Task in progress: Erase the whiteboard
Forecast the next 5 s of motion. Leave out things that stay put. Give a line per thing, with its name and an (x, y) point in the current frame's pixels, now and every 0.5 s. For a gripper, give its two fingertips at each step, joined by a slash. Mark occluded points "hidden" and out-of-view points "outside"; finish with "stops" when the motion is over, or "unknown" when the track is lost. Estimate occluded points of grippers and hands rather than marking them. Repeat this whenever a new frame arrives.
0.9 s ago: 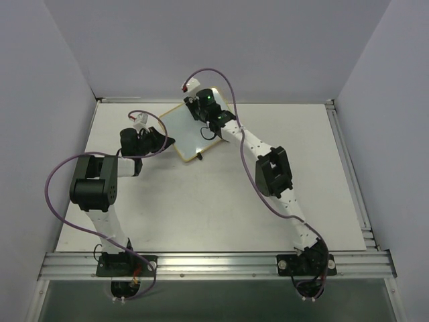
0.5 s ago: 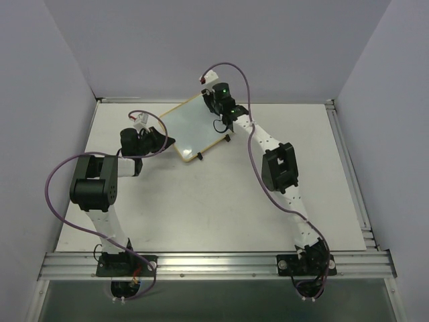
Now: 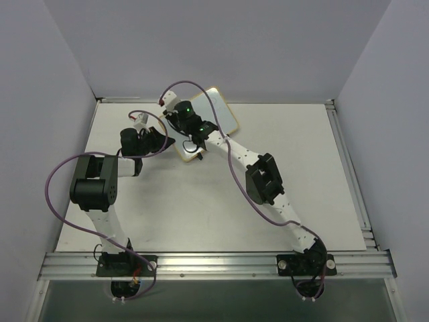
green eraser: hidden hidden hidden hidden (205, 94) hidden hidden (214, 93) hidden hidden hidden
robot's right gripper: (174, 115)/(177, 112) (191, 103)/(194, 101) (211, 93)/(214, 91) (203, 98)/(207, 96) (202, 93)/(206, 93) (228, 101)/(232, 101) (212, 99)/(215, 99) (209, 93)/(213, 93) (223, 117)/(227, 117) (211, 105)/(215, 105) (190, 106)/(193, 106)

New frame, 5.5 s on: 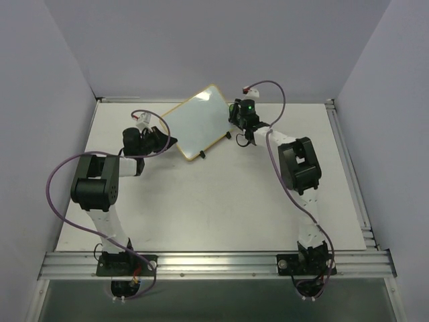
green eraser: (233, 110) (232, 117) (216, 112) (231, 119) (230, 118) (233, 121) (239, 128) (250, 130) (253, 134) hidden hidden
robot's left gripper: (176, 140)/(177, 140) (176, 140)/(177, 140) (176, 140)/(177, 140) (176, 140)/(177, 140) (176, 140)/(177, 140) (176, 140)/(178, 140) (176, 140)/(178, 140) (176, 140)/(178, 140) (176, 145)/(181, 144) (175, 154)/(181, 151) (163, 154)/(172, 151)
robot's right gripper: (230, 113)/(233, 113) (230, 119)/(233, 119) (209, 112)/(213, 113) (229, 120)/(232, 121) (227, 117)/(229, 119) (232, 123)/(234, 125) (238, 129)/(240, 131) (249, 127)/(252, 128) (250, 139)/(254, 140) (247, 142)/(251, 143) (240, 147)/(244, 147)

